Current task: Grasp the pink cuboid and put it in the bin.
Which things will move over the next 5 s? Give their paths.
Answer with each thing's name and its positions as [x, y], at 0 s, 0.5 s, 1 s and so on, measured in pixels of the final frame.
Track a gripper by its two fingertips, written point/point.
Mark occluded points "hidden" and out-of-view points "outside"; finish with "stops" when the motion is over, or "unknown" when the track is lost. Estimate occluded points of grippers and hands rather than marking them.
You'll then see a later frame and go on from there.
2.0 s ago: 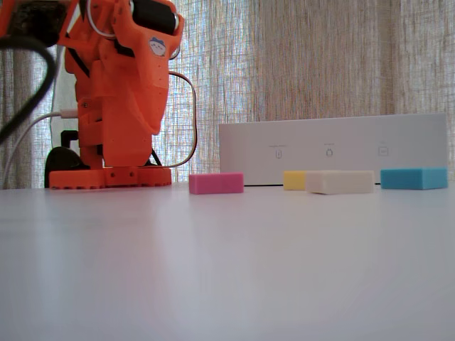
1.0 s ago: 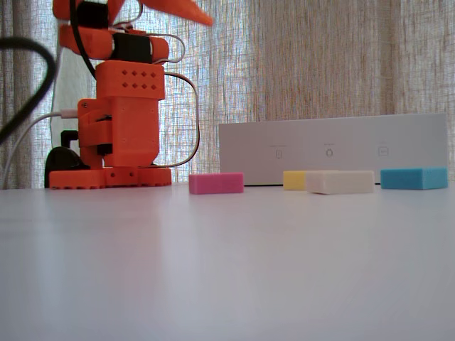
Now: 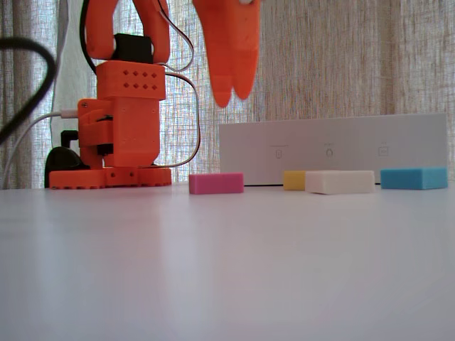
pink cuboid: [216, 183] [216, 183] [216, 183] [216, 183] [230, 81] [343, 1] [327, 103] hidden hidden hidden hidden
orange gripper: [223, 106]/[243, 98] [214, 149]/[237, 152] [207, 169]/[225, 177] [210, 185]/[226, 194] [218, 80]/[235, 85] [331, 9]/[358, 0] [305, 106]/[349, 99] [337, 86]/[398, 40] outside [193, 53]/[207, 11] [172, 114]/[177, 104]

